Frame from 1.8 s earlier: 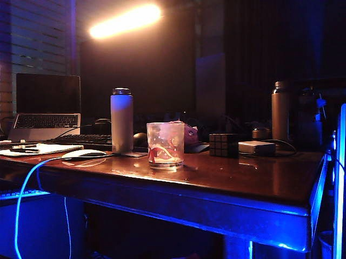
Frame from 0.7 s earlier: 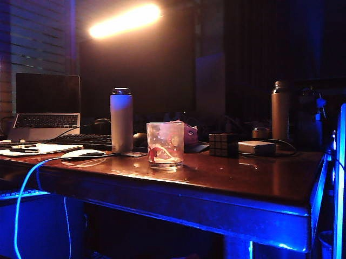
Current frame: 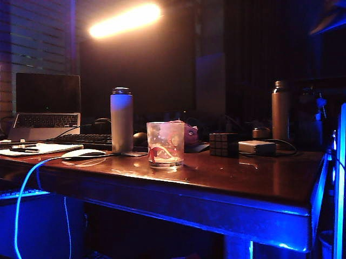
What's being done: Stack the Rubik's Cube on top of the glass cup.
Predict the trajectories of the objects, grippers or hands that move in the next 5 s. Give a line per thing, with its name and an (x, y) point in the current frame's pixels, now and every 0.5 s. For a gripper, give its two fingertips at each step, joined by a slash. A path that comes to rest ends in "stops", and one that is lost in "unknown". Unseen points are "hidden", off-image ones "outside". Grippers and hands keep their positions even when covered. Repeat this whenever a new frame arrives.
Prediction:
Rubik's Cube: (224, 145) (224, 145) (224, 145) (224, 145) (224, 145) (224, 145) (226, 126) (228, 103) (211, 69) (174, 77) (169, 93)
robot's right gripper: (325, 30)/(326, 30) (253, 79)/(253, 79) (233, 120)/(248, 118) (215, 128)/(238, 124) (209, 136)/(231, 131) (211, 153)/(232, 147) (216, 151)/(231, 148) (220, 115)/(235, 113) (202, 74)/(217, 78) (163, 77)/(177, 85) (156, 92)/(171, 100)

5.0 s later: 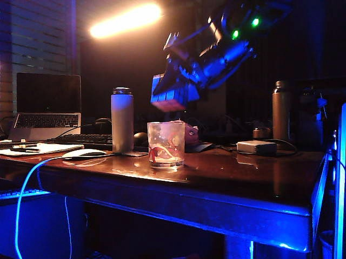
Rubik's Cube: (169, 93) (167, 106) (164, 110) (162, 114) stops
robot's right gripper: (156, 93)/(171, 101) (154, 110)/(168, 118) (149, 115)/(164, 123) (144, 110)/(166, 122) (145, 89)/(166, 102) (157, 61)/(180, 69) (200, 6)/(201, 6) outside outside outside outside

